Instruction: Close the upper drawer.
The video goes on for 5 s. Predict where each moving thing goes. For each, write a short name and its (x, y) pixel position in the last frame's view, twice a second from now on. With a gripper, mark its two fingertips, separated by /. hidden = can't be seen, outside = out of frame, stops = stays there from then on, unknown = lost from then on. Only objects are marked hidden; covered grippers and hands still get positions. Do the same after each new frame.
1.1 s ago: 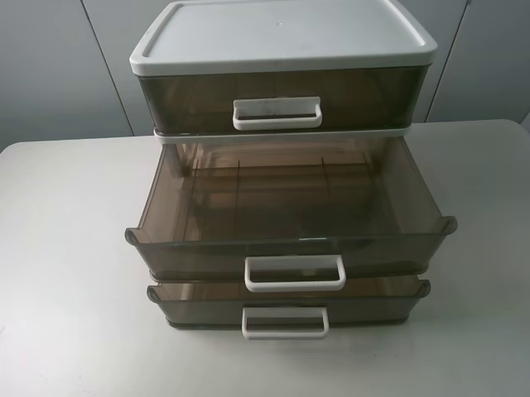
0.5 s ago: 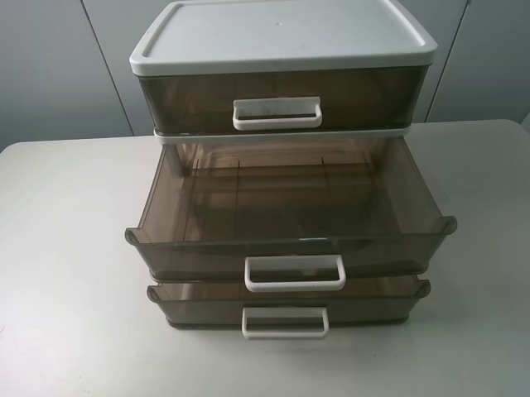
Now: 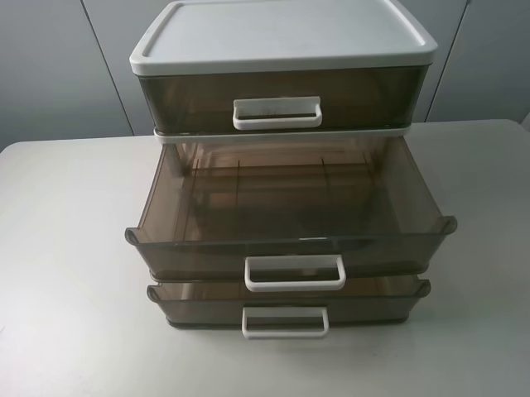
translucent brown drawer with white handle: (288, 207) (288, 207) (288, 207) (288, 207) (288, 207) (288, 207) (286, 185) (283, 159) (282, 147) stops
black robot gripper: outside outside (369, 170)/(379, 188) (275, 290)/(292, 306) (255, 358)/(273, 366) (263, 392)/(282, 395) (275, 346)/(298, 357) (269, 283)/(291, 295) (255, 247)/(273, 257) (267, 265)/(283, 278) (395, 192)/(409, 208)

